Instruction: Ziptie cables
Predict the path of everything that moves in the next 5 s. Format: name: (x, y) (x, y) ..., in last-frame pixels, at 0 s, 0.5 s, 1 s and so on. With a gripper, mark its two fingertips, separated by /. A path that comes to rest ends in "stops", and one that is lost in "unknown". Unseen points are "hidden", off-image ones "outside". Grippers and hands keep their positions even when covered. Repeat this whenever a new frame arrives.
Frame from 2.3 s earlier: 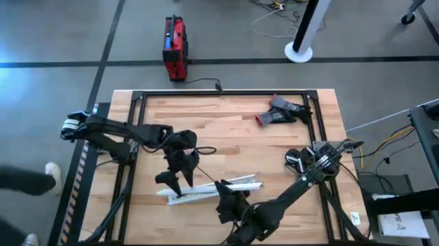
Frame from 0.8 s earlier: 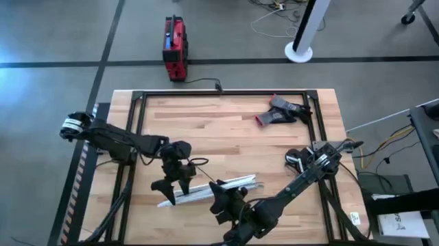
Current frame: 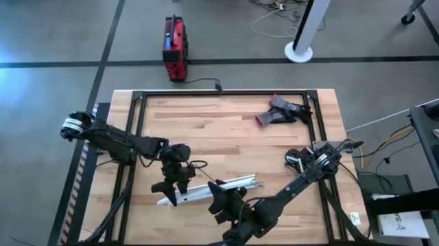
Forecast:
white flat channel cover: (207, 192) (205, 191) (205, 188) (209, 177) (217, 159) (219, 168) (219, 171) (219, 173) (222, 174) (223, 179) (224, 185)
left gripper: (176, 206)/(185, 194) (174, 203)/(182, 190) (175, 199)/(182, 185) (186, 189)/(189, 176) (198, 175)/(195, 168) (204, 184)/(202, 175) (200, 187)/(199, 177) (199, 188)/(198, 179) (193, 190)/(192, 181) (190, 193)/(189, 184) (189, 196)/(189, 187)
right gripper: (209, 182)/(217, 180) (204, 182)/(211, 182) (199, 185)/(204, 185) (195, 194)/(199, 191) (206, 194)/(207, 185) (208, 177)/(206, 165) (207, 180)/(205, 168) (207, 181)/(206, 170) (208, 182)/(206, 170) (209, 187)/(208, 175) (209, 191)/(208, 180)

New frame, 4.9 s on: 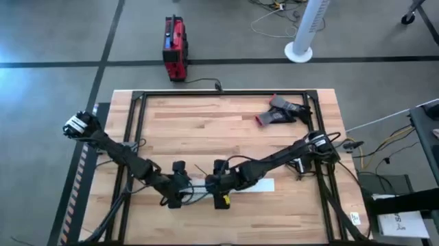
white flat channel cover: (224, 185) (224, 187) (222, 184) (222, 183) (232, 180) (248, 177) (261, 177) (267, 176) (280, 170) (281, 172) (274, 186)
white metal channel with cables: (213, 191) (213, 191) (213, 191) (213, 191) (213, 191) (213, 191) (213, 191) (213, 190) (213, 189) (213, 189) (202, 191)
left gripper: (189, 196)/(189, 187) (189, 196)/(189, 187) (190, 196)/(189, 187) (190, 195)/(189, 187) (185, 199)/(187, 186) (188, 202)/(190, 186) (202, 202)/(203, 186) (213, 199)/(214, 183) (227, 195)/(226, 178) (231, 193)/(230, 180) (219, 197)/(219, 185)
right gripper: (210, 191)/(209, 180) (205, 192)/(205, 180) (202, 190)/(202, 179) (202, 190)/(201, 178) (207, 189)/(205, 177) (216, 187)/(215, 175) (226, 185)/(225, 173) (231, 182)/(231, 170) (242, 175)/(243, 162) (243, 177)/(244, 164) (241, 193)/(240, 180)

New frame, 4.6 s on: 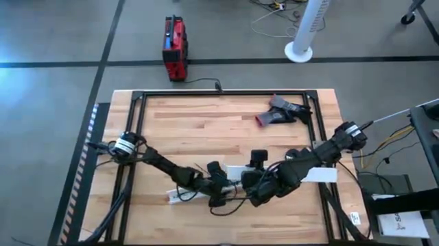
white flat channel cover: (281, 174) (272, 189) (266, 193) (261, 191) (259, 191) (259, 190) (259, 190) (260, 189) (258, 189) (256, 188) (254, 187)
white metal channel with cables: (212, 190) (200, 191) (197, 190) stops
black zip tie: (208, 174) (196, 177) (194, 177) stops
left gripper: (228, 193)/(228, 181) (216, 197)/(217, 186) (213, 197)/(213, 186) stops
right gripper: (244, 179)/(244, 167) (240, 196)/(239, 184) (237, 198)/(237, 186) (233, 196)/(233, 184) (231, 197)/(231, 184) (230, 196)/(230, 184) (230, 196)/(229, 184) (229, 195)/(228, 183) (227, 195)/(226, 183) (225, 194)/(224, 183) (223, 194)/(222, 183)

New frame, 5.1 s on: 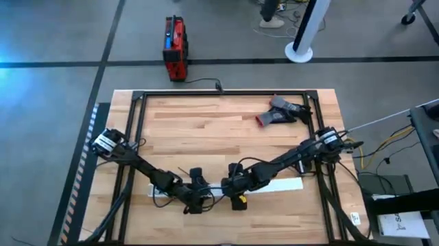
white flat channel cover: (253, 187) (252, 186) (251, 185) (247, 184) (241, 186) (240, 185) (239, 184) (235, 183) (230, 183) (227, 184) (226, 183)
left gripper: (209, 197)/(210, 186) (208, 197)/(209, 185) (207, 196)/(208, 184) (206, 194)/(206, 183) (205, 195)/(205, 183) (200, 194)/(200, 183) (195, 194)/(195, 182) (194, 194)/(194, 182) (196, 193)/(195, 181) (198, 193)/(197, 181) (191, 194)/(191, 179)
right gripper: (223, 194)/(222, 182) (222, 194)/(220, 182) (220, 193)/(219, 181) (218, 192)/(216, 181) (213, 193)/(212, 182) (212, 192)/(211, 181) (211, 191)/(210, 180) (209, 190)/(207, 180) (205, 190)/(204, 179) stops

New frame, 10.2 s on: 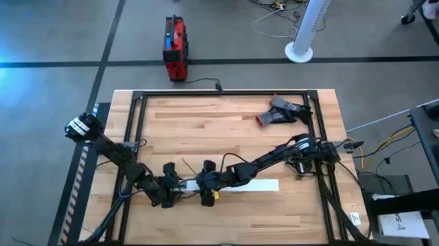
white flat channel cover: (228, 185) (227, 184) (222, 184) (220, 183) (222, 182) (222, 182) (221, 182) (217, 182) (213, 182) stops
left gripper: (184, 193)/(184, 180) (185, 193)/(185, 180) (187, 192)/(187, 180) (185, 192)/(185, 178) (178, 191)/(179, 176) (176, 191)/(177, 175) (176, 191)/(176, 177) (176, 191)/(176, 178) (173, 191)/(173, 177) (167, 192)/(167, 174) (170, 191)/(170, 175)
right gripper: (198, 191)/(198, 179) (197, 191)/(197, 179) (193, 190)/(193, 179) (191, 190)/(191, 178) (192, 189)/(191, 177) (192, 189)/(191, 177) (192, 189)/(191, 177) (188, 189)/(187, 177) (183, 189)/(182, 177) stops

